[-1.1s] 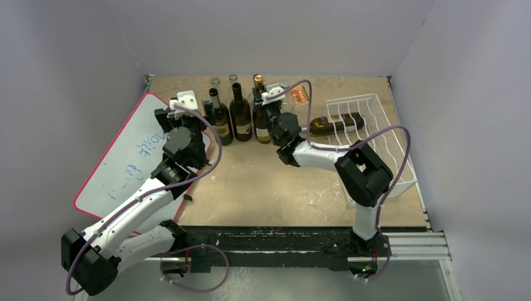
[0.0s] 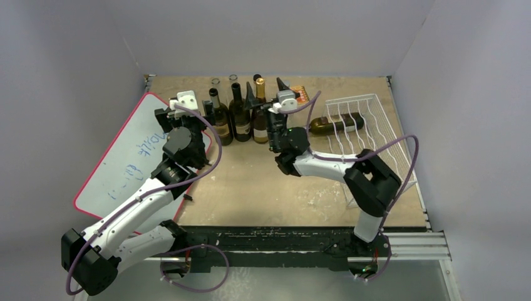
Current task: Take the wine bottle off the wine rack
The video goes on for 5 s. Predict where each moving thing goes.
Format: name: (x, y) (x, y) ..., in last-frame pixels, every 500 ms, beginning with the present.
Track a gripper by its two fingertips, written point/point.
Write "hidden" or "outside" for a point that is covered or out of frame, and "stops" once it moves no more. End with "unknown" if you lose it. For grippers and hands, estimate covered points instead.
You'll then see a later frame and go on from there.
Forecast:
dark green wine bottle: (334, 124) (334, 124) (334, 124) (334, 124) (334, 124) (334, 124) (331, 125) (322, 128) (311, 134) (304, 139) (295, 133)
robot's right gripper: (249, 81)/(277, 76) (274, 119)/(301, 108) (288, 156)/(303, 136) (302, 142)/(308, 122) (304, 134)/(308, 116) (305, 131)/(307, 118) (305, 127)/(306, 122) (294, 132)/(295, 127) (286, 138)/(287, 133) (287, 137)/(291, 131) (281, 122)/(288, 118)

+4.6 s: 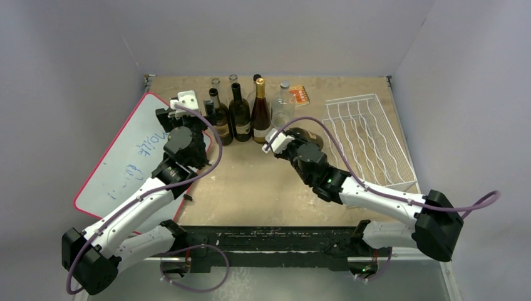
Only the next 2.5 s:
dark green wine bottle: (302, 140) (292, 131) (286, 125) (283, 124) stops
robot's right gripper: (283, 135)/(288, 129) (287, 117)/(294, 113) (285, 108)/(292, 106) (280, 97)/(288, 96) (279, 99)/(286, 98) (271, 95)/(297, 93)

